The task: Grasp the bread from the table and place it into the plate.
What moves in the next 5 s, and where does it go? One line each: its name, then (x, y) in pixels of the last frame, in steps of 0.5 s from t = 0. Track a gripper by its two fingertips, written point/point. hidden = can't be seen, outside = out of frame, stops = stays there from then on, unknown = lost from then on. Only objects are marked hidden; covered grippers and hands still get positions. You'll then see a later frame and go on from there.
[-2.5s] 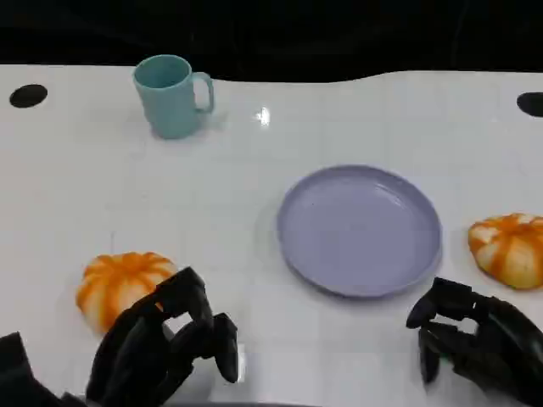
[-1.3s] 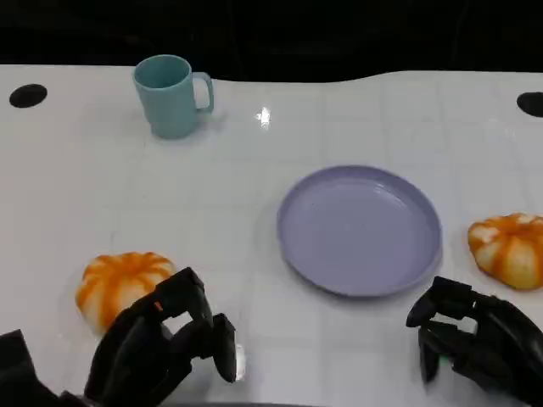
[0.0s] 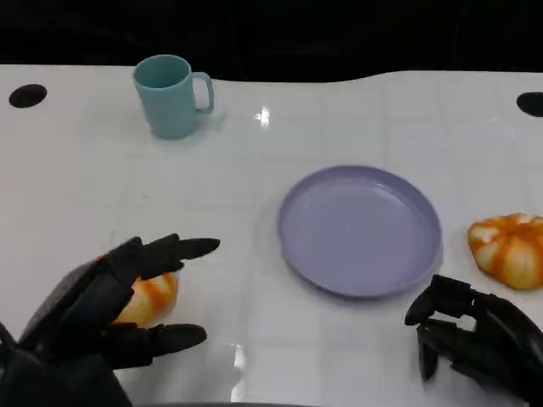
orange striped bread bun: (127, 293) (127, 293) (127, 293) (127, 293) (128, 291) (131, 287) (126, 281) (146, 271) (194, 247) (235, 229) (268, 218)
left gripper: (204, 334)/(218, 243) (174, 349)/(199, 243) (145, 352)/(182, 248) (138, 348)/(170, 251) (134, 340)/(163, 257) (136, 326)/(161, 265) (134, 320)/(153, 267) (151, 309)/(173, 256) (195, 285)/(218, 234) (233, 268)/(258, 218) (265, 256)/(289, 209)

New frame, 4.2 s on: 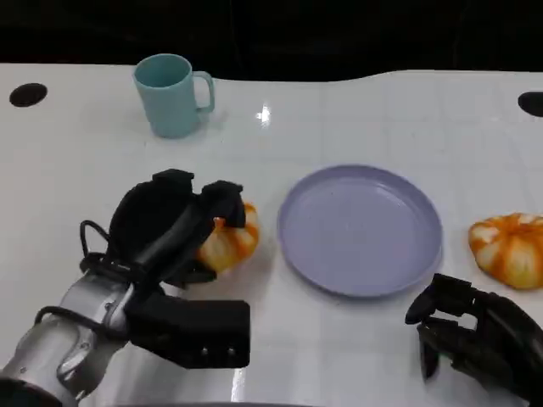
orange striped bread bun: (216, 236) (249, 225) (282, 214) (315, 203) (336, 215) (338, 224) (335, 228) stops
left gripper: (215, 275)/(239, 224) (246, 263)/(270, 215) (277, 252)/(301, 206) (309, 240)/(332, 197) (328, 250)/(355, 205) (342, 253)/(373, 190) (349, 253)/(381, 165) (344, 260)/(372, 161) (330, 270)/(359, 171) (322, 276)/(352, 197) (314, 287)/(331, 243)

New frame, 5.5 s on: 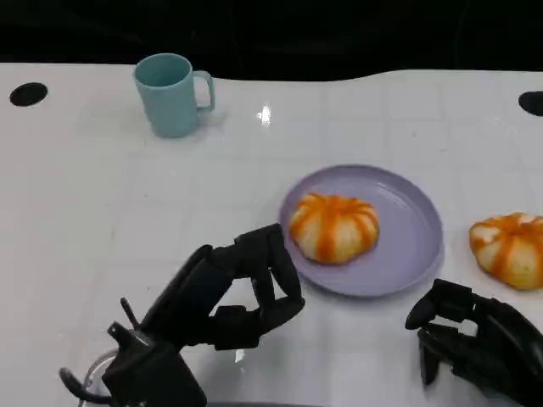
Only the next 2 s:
left gripper: (303, 303)/(298, 295) (289, 311)/(285, 309) (243, 317)/(237, 315) (228, 324)/(222, 322) (221, 332)/(216, 328)

